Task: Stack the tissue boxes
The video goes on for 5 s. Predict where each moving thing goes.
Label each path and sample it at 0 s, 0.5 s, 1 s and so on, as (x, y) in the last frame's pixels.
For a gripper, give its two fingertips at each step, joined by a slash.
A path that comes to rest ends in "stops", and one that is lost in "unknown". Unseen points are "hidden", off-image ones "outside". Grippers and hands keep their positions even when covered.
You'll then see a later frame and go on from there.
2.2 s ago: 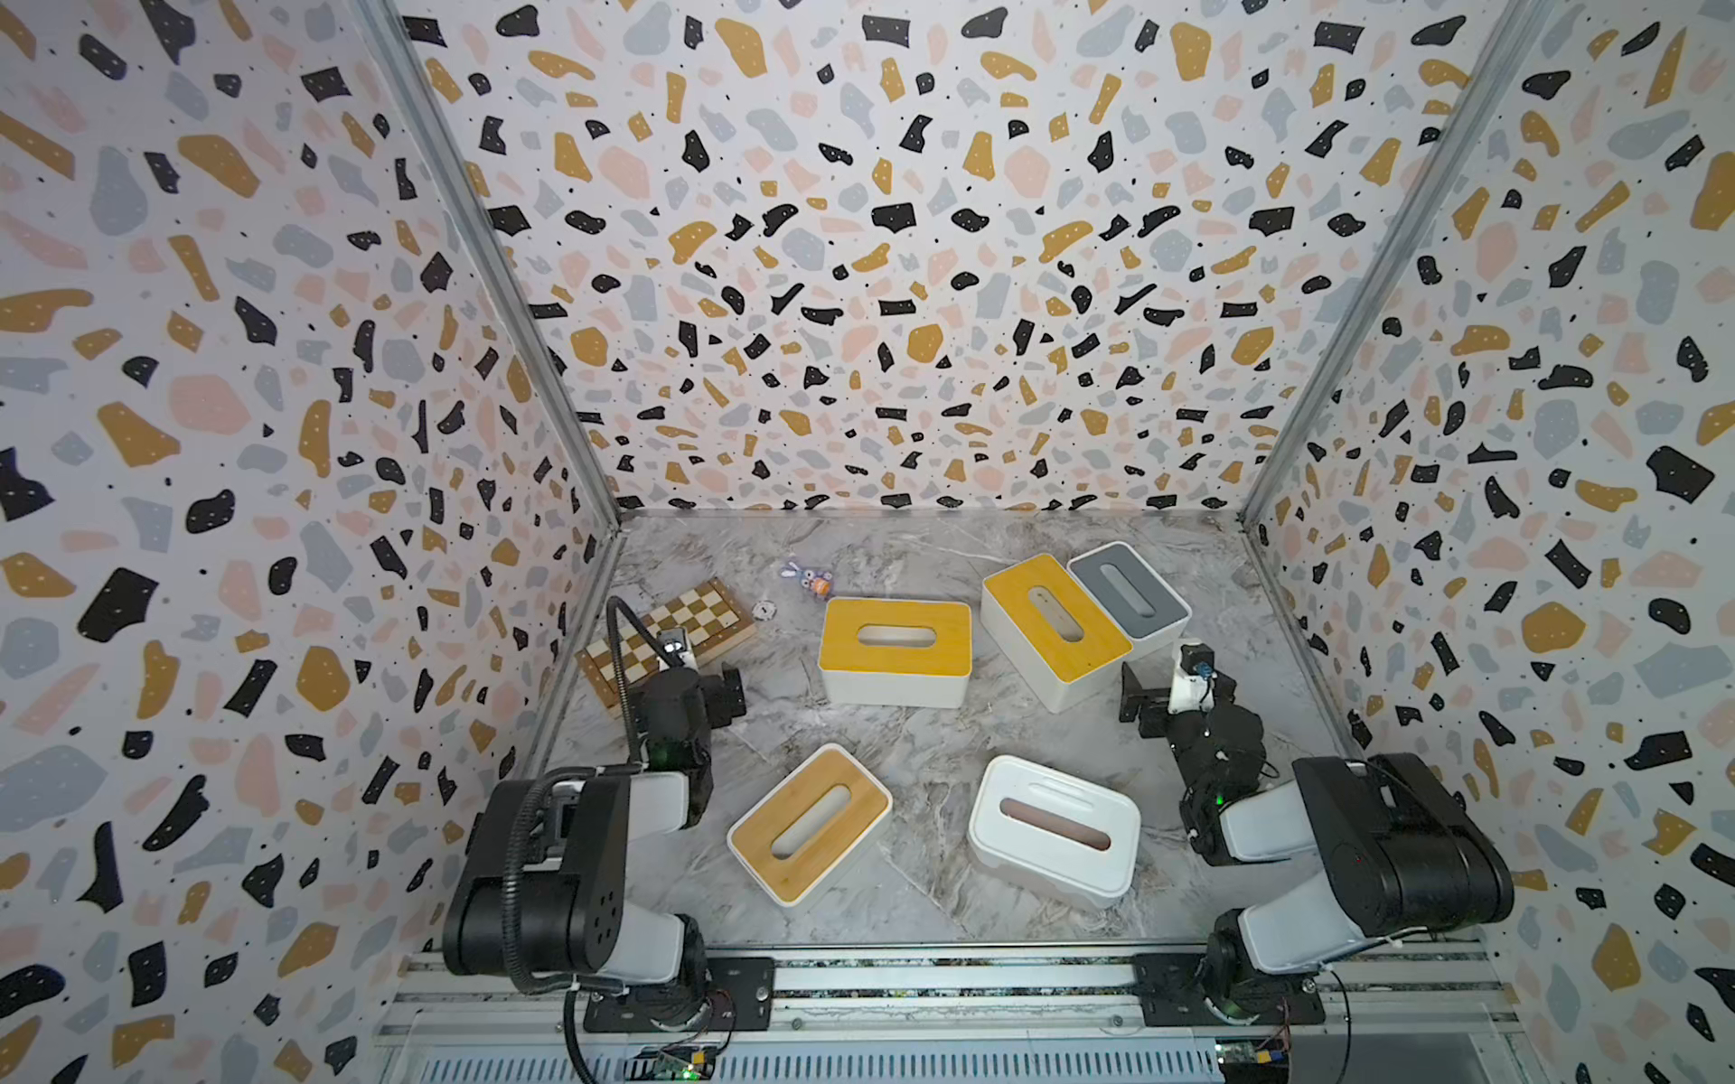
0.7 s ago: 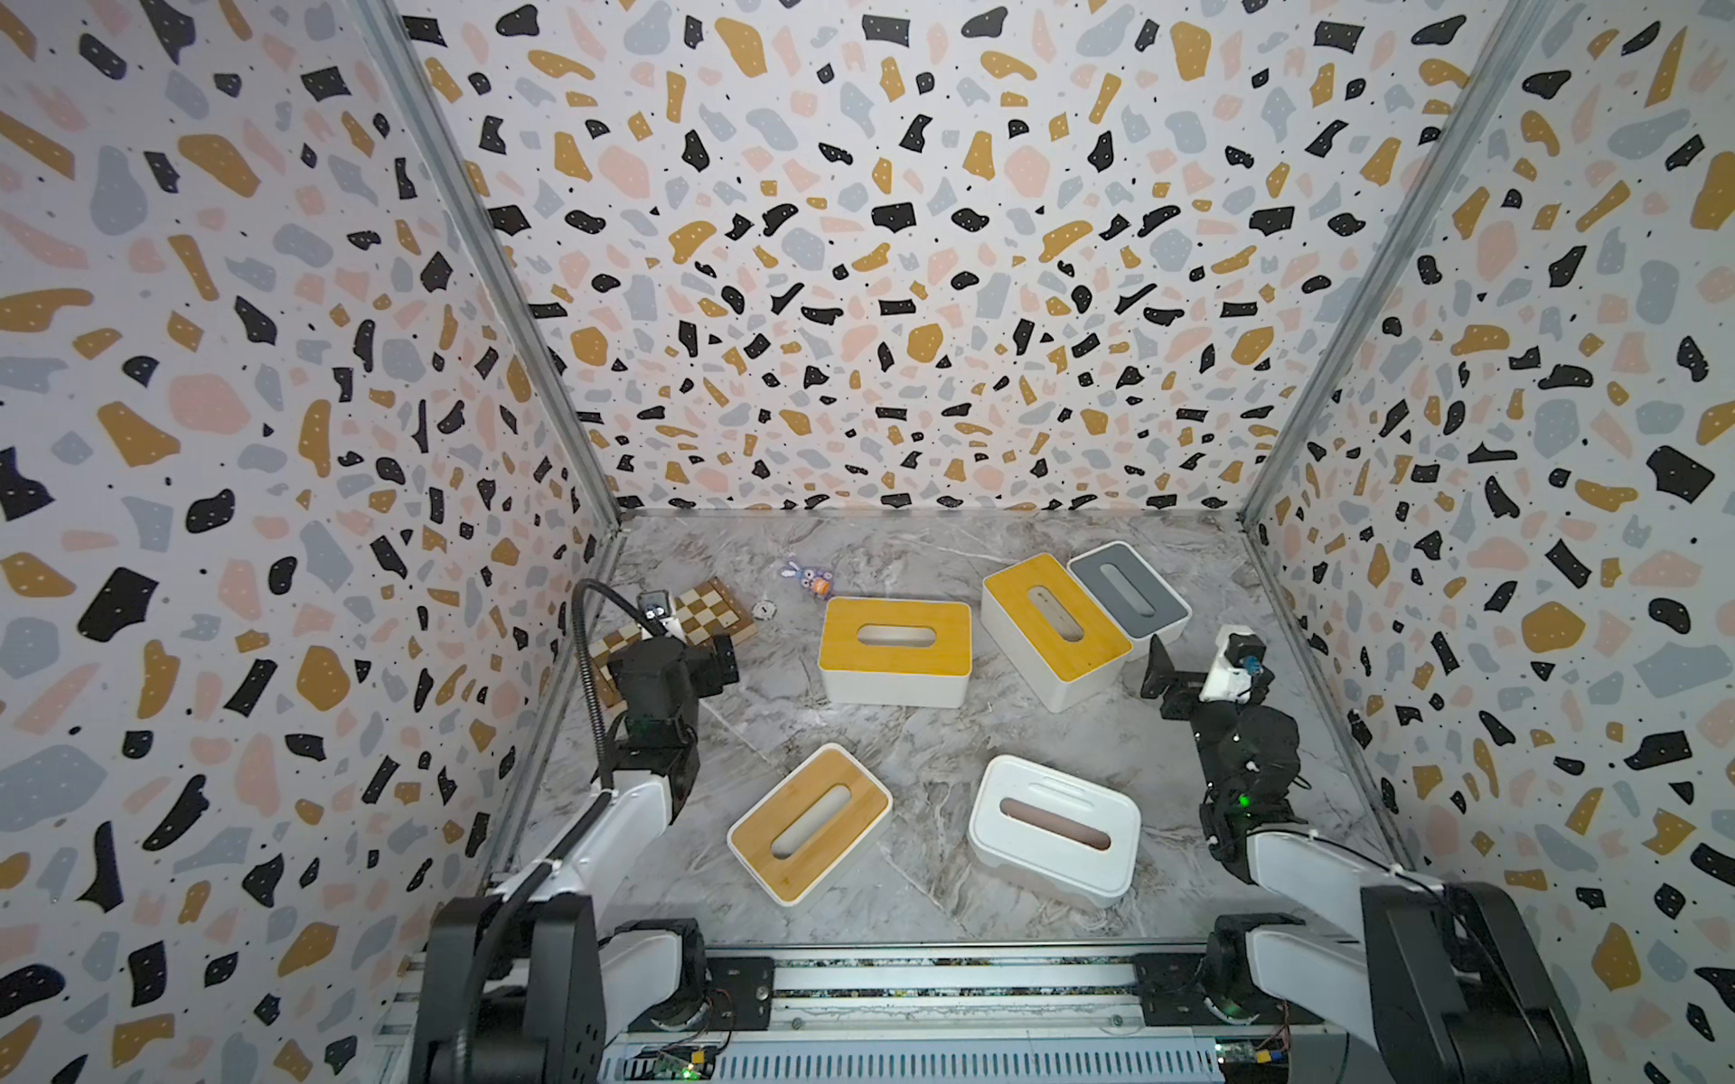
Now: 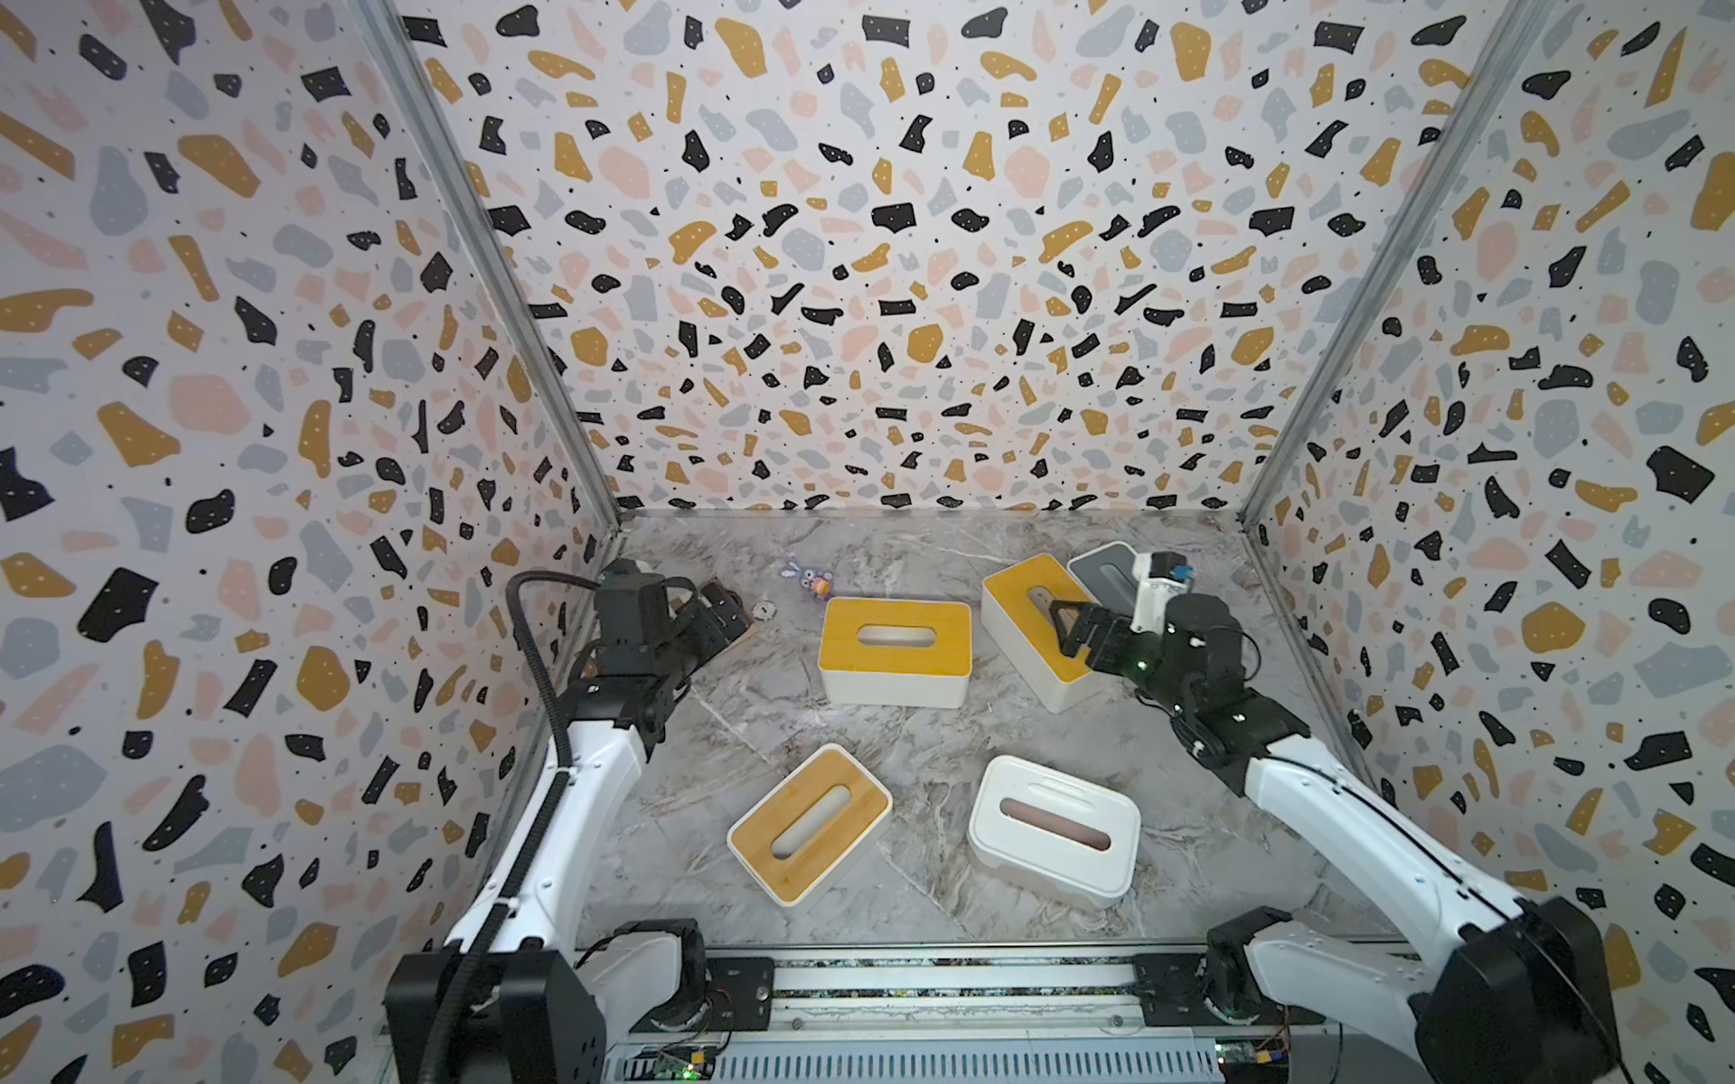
yellow-lidded tissue box: (895, 650) (895, 650) (900, 653) (922, 677) stops
left gripper: (718, 580)/(751, 621) (813, 588)/(840, 618) (846, 588)/(876, 615) (873, 610)/(900, 640) (854, 600)/(880, 636) (866, 597)/(891, 636) (924, 604)/(949, 642) stops
right gripper: (1052, 602)/(1060, 650) (968, 612)/(943, 642) (946, 612)/(919, 642) (973, 634)/(946, 664) (1022, 595)/(1004, 630) (1060, 574)/(1048, 613) (1079, 580)/(1074, 621) (1056, 585)/(1057, 624) (1058, 590)/(1062, 627) stops

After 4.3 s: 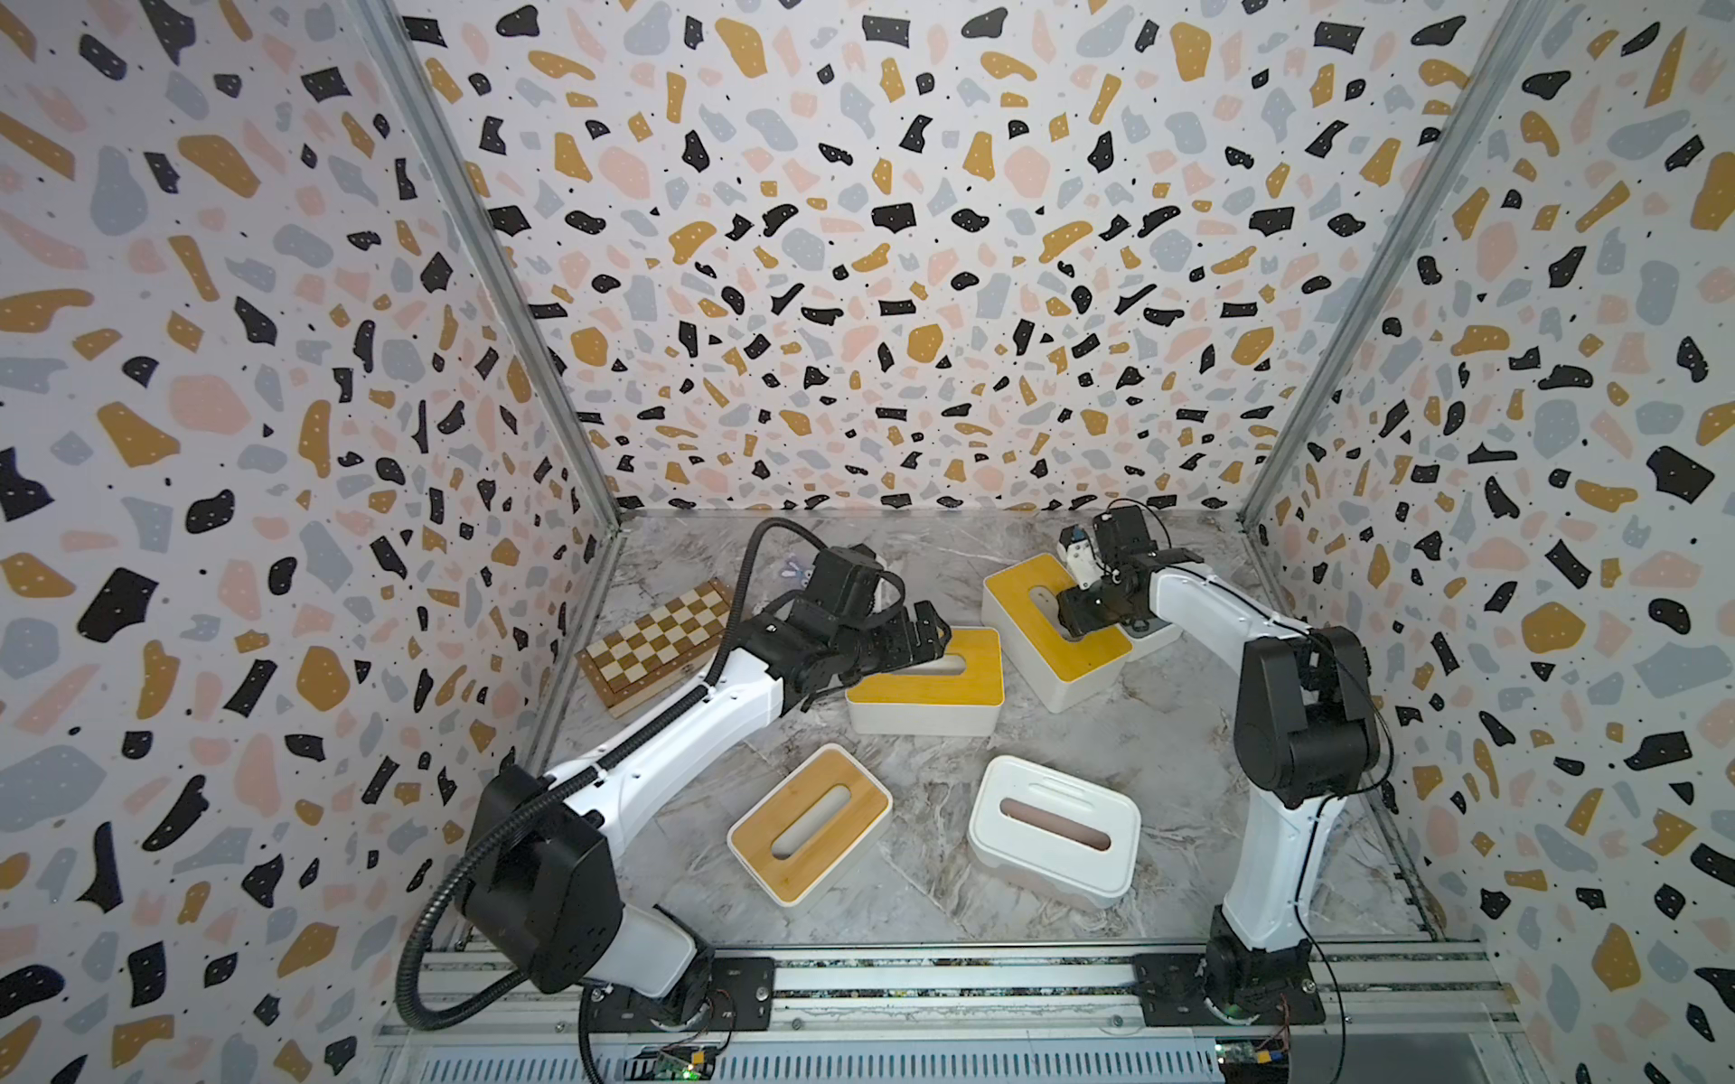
yellow-lidded tissue box: (1055, 631) (1058, 629) (1062, 626) (1080, 600) (1035, 557) (986, 588) (941, 640) stops
left gripper: (927, 602)/(951, 640) (928, 600)/(951, 640) (930, 599)/(951, 640) (925, 595)/(949, 633) (896, 580)/(912, 625) (880, 594)/(893, 641) (867, 615)/(881, 664) (846, 580)/(865, 623) (878, 537)/(897, 572) (882, 554)/(908, 590) (876, 577)/(909, 614)
right gripper: (1060, 593)/(1065, 629) (1064, 593)/(1070, 629) (1067, 593)/(1075, 629) (1085, 570)/(1091, 605) (1046, 529)/(1054, 569) (996, 555)/(1005, 595) (946, 599)/(957, 637) (949, 580)/(957, 623) (998, 656)/(1033, 691) (981, 646)/(1018, 679) (967, 634)/(1005, 666)

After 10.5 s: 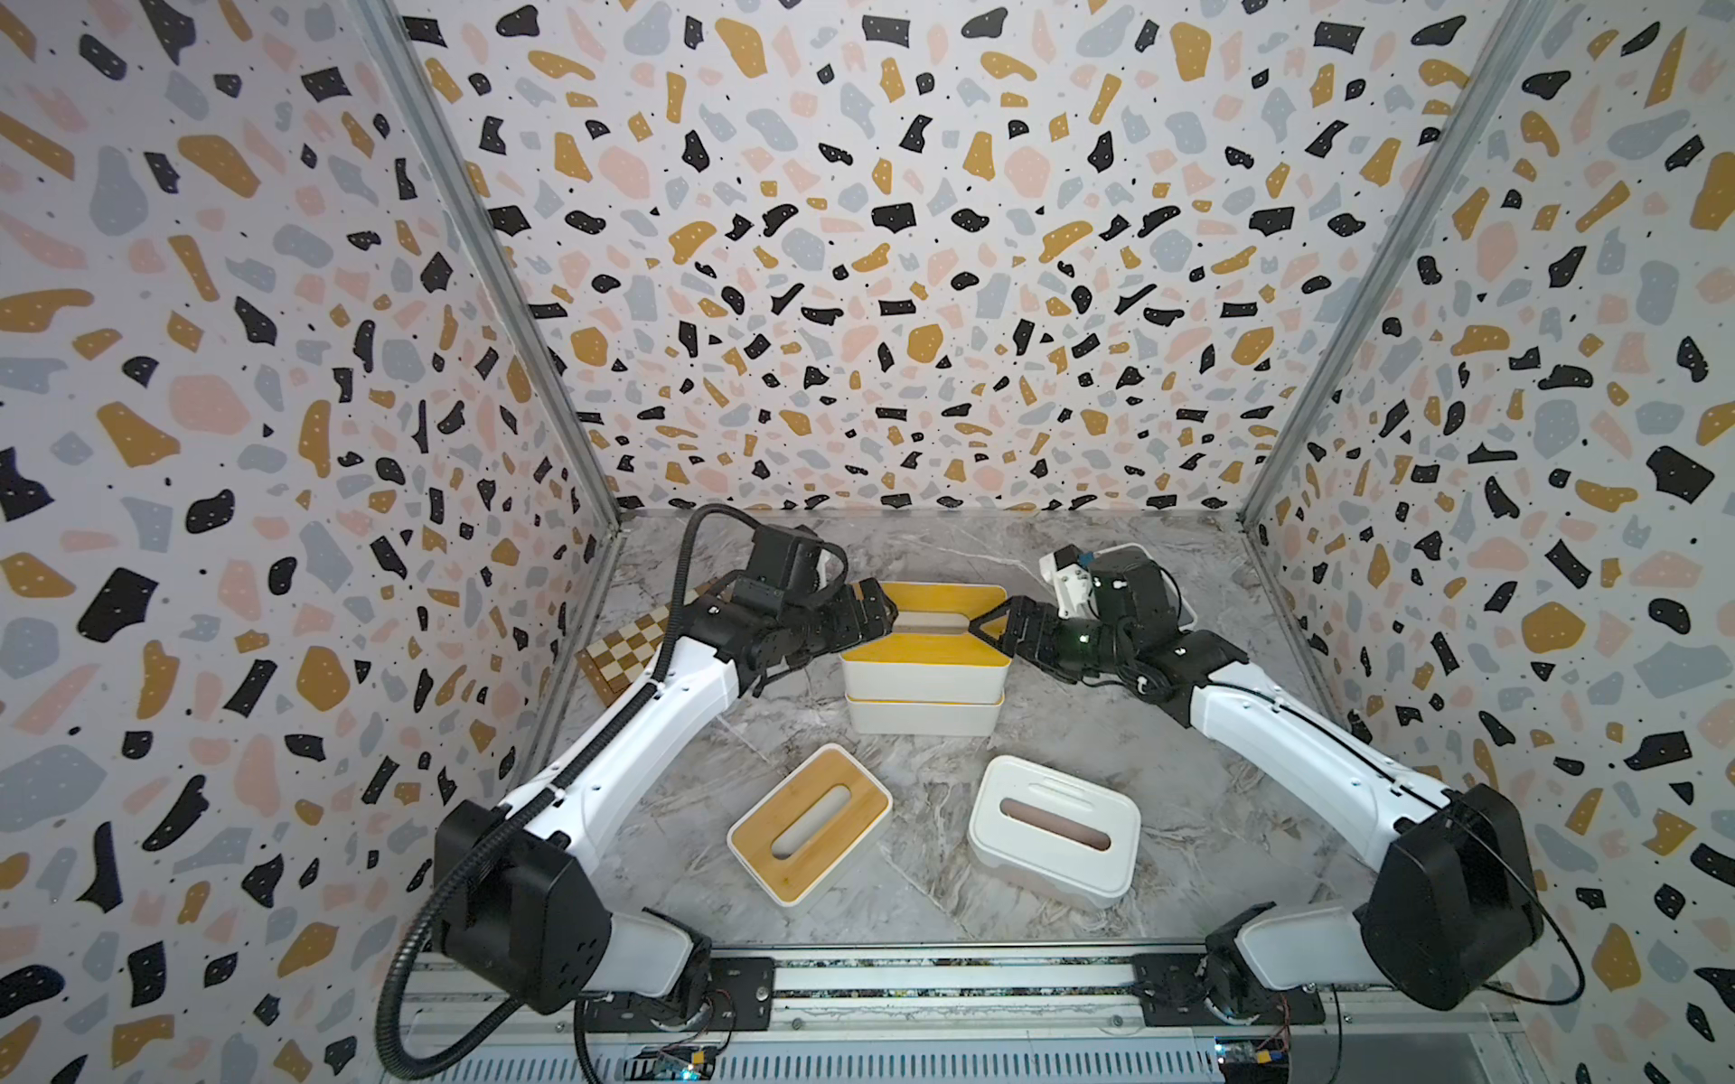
white tissue box: (1052, 832) (1052, 832) (1052, 832) (1052, 832) (1052, 832) (1052, 832) (1055, 832) (1054, 829) (1050, 822) (1060, 788) (1062, 744)
left gripper: (873, 577)/(897, 615) (844, 604)/(866, 644) (887, 682)/(902, 730) (960, 759)/(968, 805) (998, 770)/(1009, 810) (1025, 772)/(1038, 813) (1027, 772)/(1041, 813) (1027, 769)/(1043, 810) (1025, 762)/(1039, 805) (1022, 729)/(1044, 770) (1021, 693)/(1045, 733)
right gripper: (968, 623)/(1006, 656) (1006, 638)/(1042, 673) (1058, 696)/(1089, 731) (1098, 775)/(1120, 805) (1076, 810)/(1106, 840) (1071, 824)/(1101, 854) (1076, 827)/(1103, 854) (1076, 829)/(1106, 856) (1079, 819)/(1106, 848) (1082, 780)/(1112, 810) (1086, 731)/(1118, 764)

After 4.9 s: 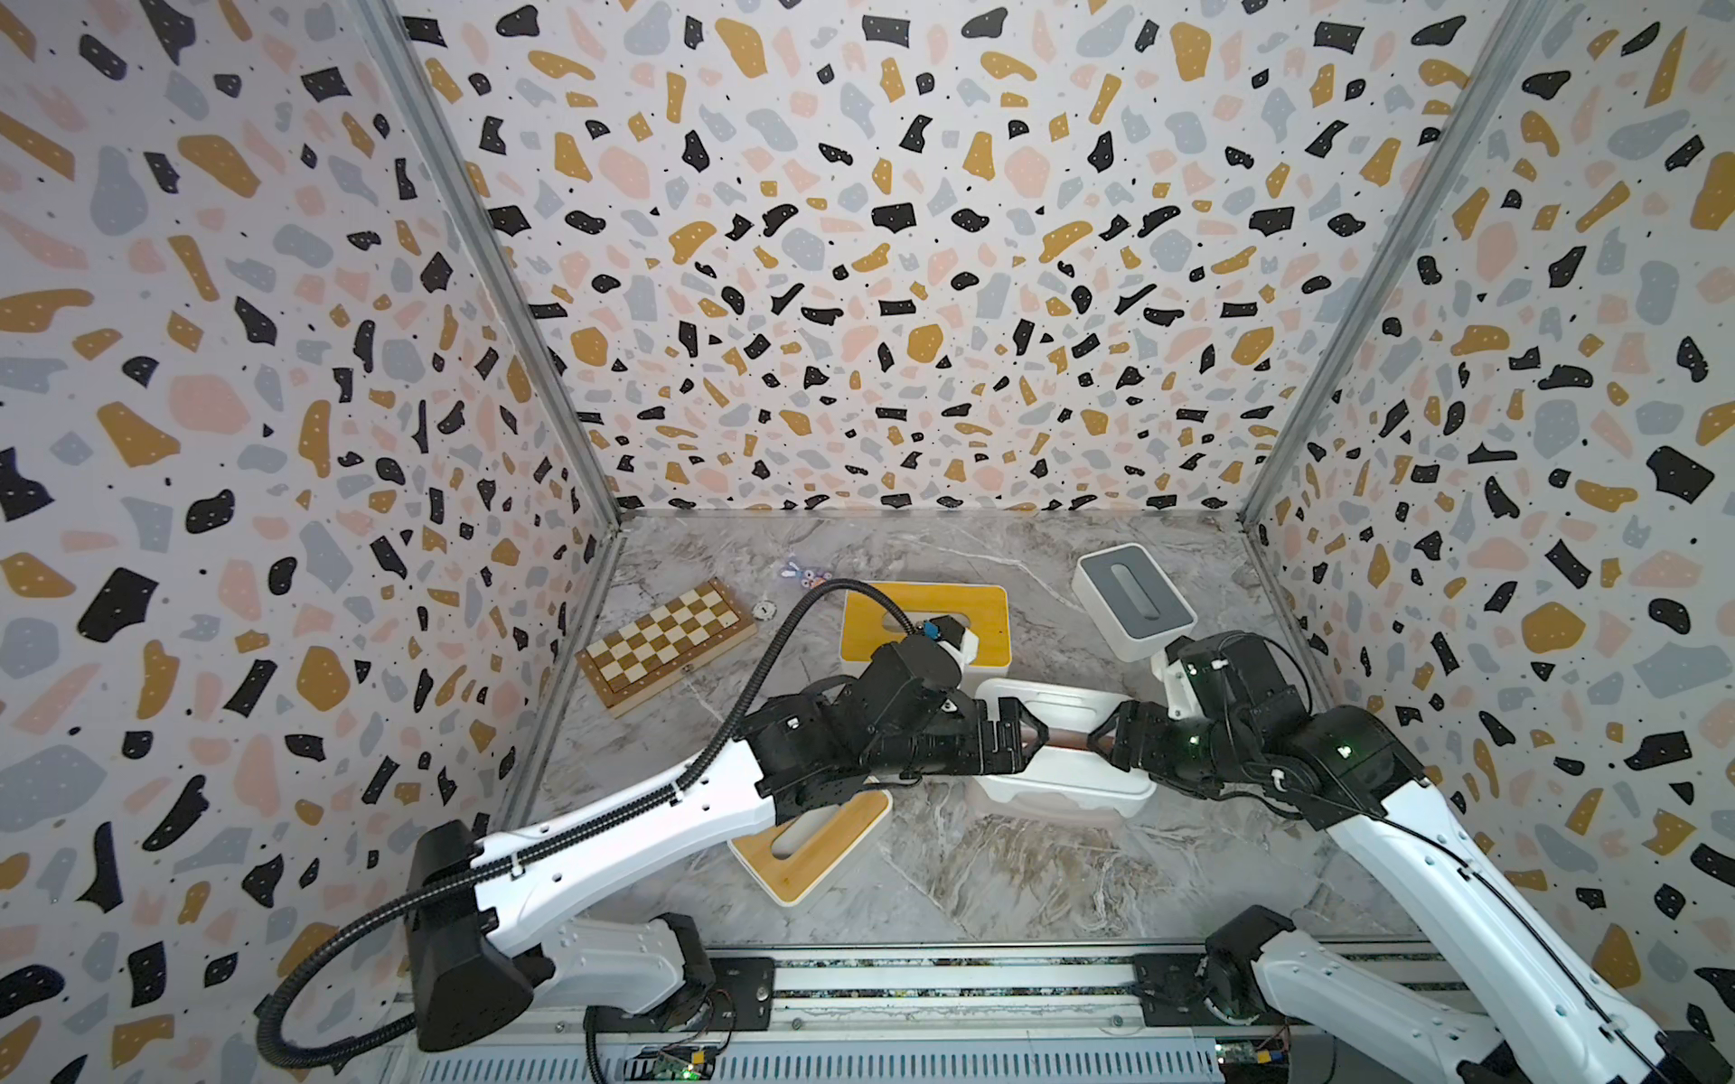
white tissue box: (1065, 751) (1049, 715) (1014, 667) (962, 618) (933, 593) stops
left gripper: (1022, 699)/(1046, 740) (1017, 669)/(1041, 707) (987, 618)/(1011, 653) (933, 558)/(957, 593) (900, 534)/(924, 569) stops
right gripper: (1087, 740)/(1120, 772) (1079, 696)/(1111, 729) (1044, 648)/(1076, 680) (989, 596)/(1019, 626) (957, 569)/(981, 599) stops

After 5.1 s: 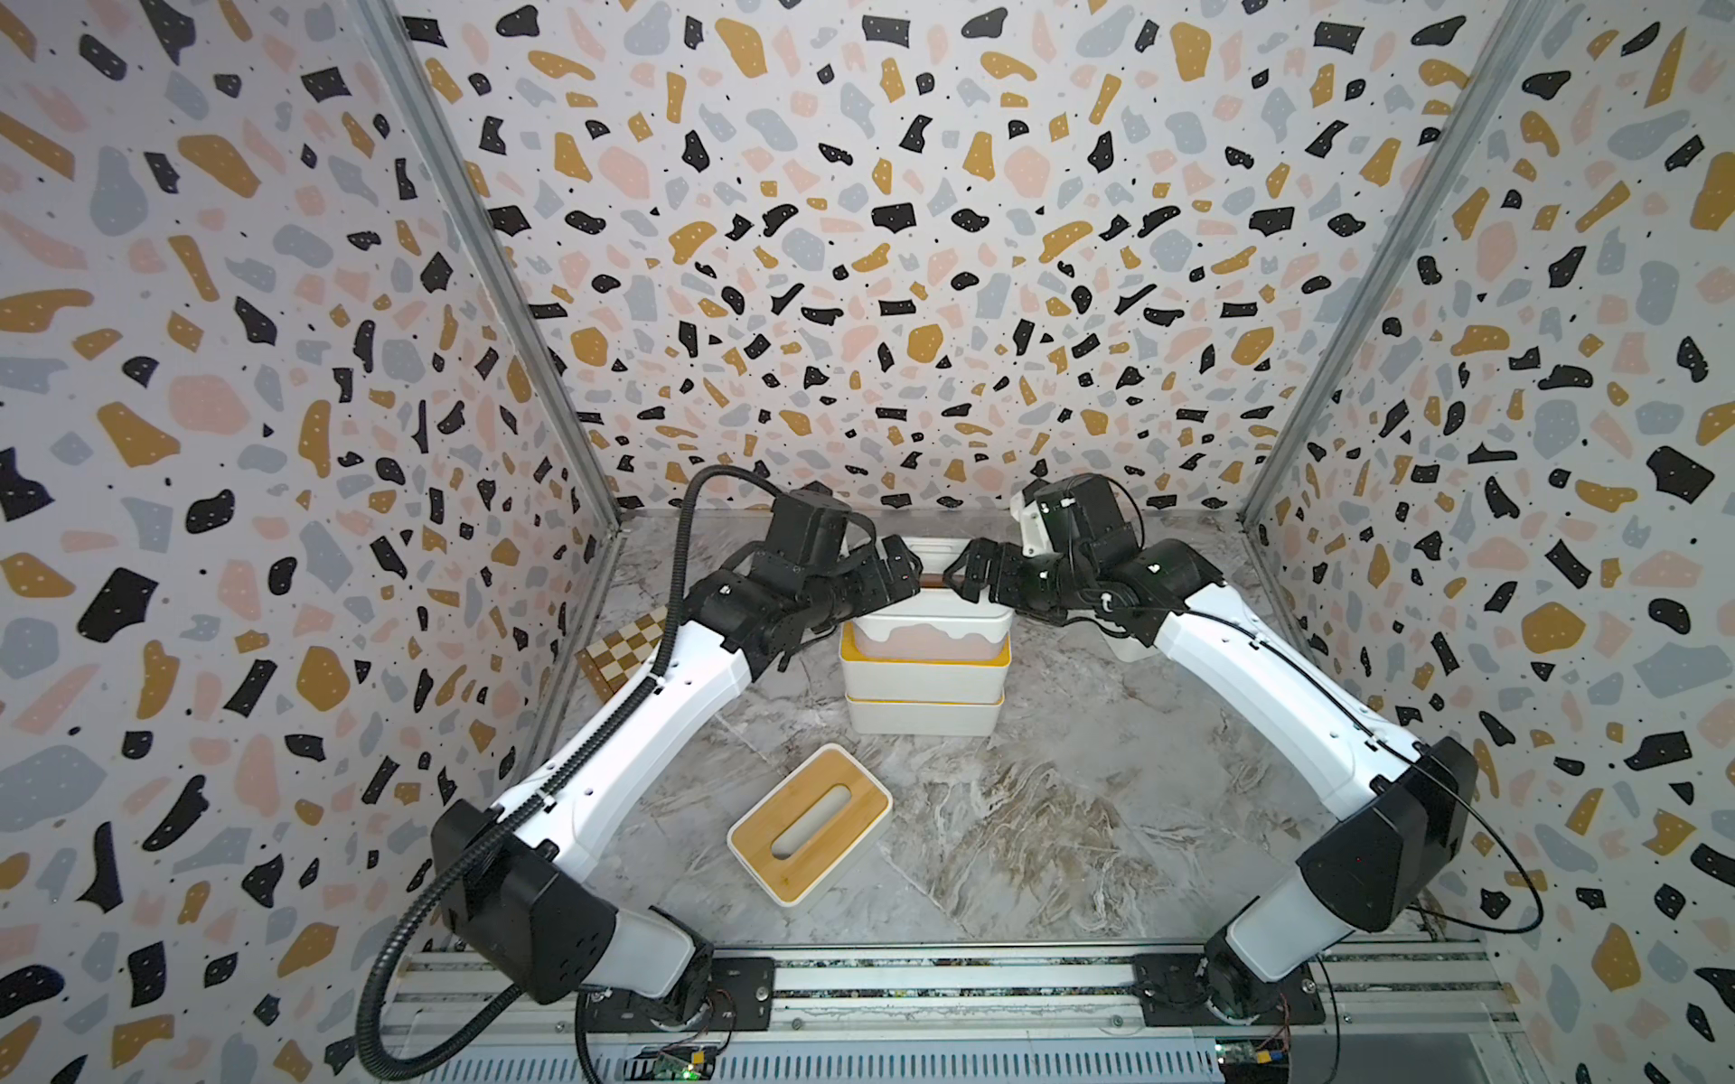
grey-lidded tissue box: (1133, 602) (1133, 602) (1133, 602) (1133, 602) (1133, 602) (1127, 604) (1104, 611) stops
left gripper: (900, 534)/(922, 569) (895, 531)/(919, 566) (889, 523)/(914, 561) (887, 504)/(910, 544) (921, 519)/(939, 558) (939, 539)/(954, 576) (921, 546)/(935, 582) (913, 552)/(926, 586) stops
right gripper: (943, 572)/(973, 604) (946, 564)/(979, 596) (962, 558)/(995, 591) (1108, 554)/(1132, 585) (1159, 558)/(1184, 584) (1142, 554)/(1160, 581) (1113, 558)/(1100, 594) (1114, 559)/(1106, 599) (1107, 574)/(1105, 615) stops

